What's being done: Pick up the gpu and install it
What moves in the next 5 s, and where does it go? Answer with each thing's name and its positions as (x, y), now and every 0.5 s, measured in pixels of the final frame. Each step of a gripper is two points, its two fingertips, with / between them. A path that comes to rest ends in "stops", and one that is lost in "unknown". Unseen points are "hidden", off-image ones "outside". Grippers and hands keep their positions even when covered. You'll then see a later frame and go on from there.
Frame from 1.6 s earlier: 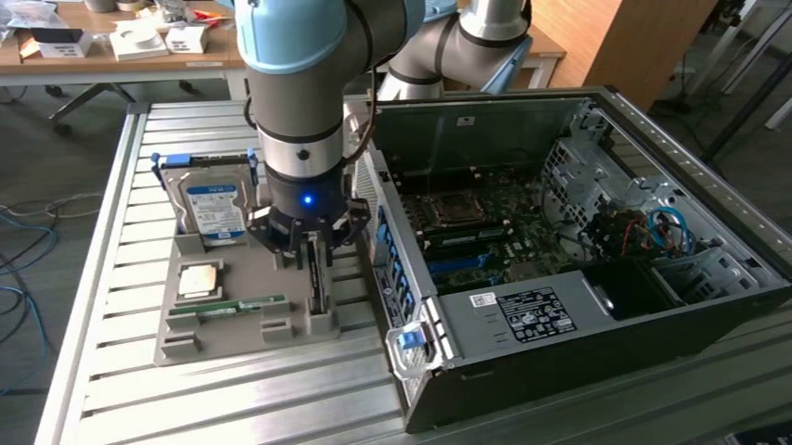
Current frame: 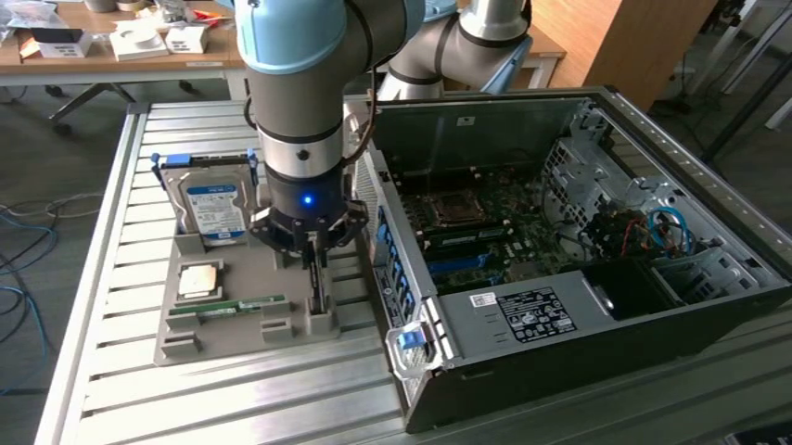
slim graphics card: (316, 271) (316, 271) (316, 271) (316, 271) (316, 267) (315, 261) (315, 252) (314, 244) (314, 230) (313, 217) (312, 202)
gripper: (325, 260)/(303, 262) (321, 261)/(308, 262) (321, 261)/(308, 262) (321, 261)/(308, 262) (321, 258)/(307, 259) (320, 251)/(307, 252) (320, 242)/(306, 243) (319, 231)/(305, 232) (319, 218)/(304, 219) (318, 204)/(303, 206) (318, 189)/(302, 191)

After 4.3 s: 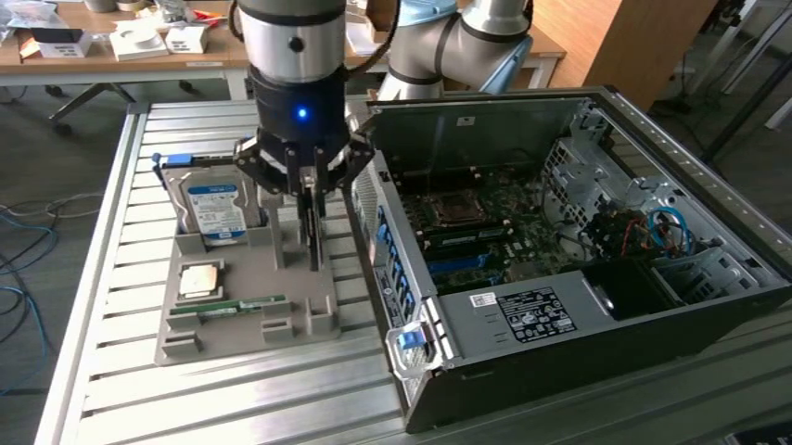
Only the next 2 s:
slim graphics card: (313, 222) (312, 208) (311, 192) (310, 176) (310, 159)
gripper: (318, 210)/(303, 211) (318, 196)/(302, 197) (317, 180)/(301, 181) (316, 163)/(300, 164) (316, 146)/(298, 146)

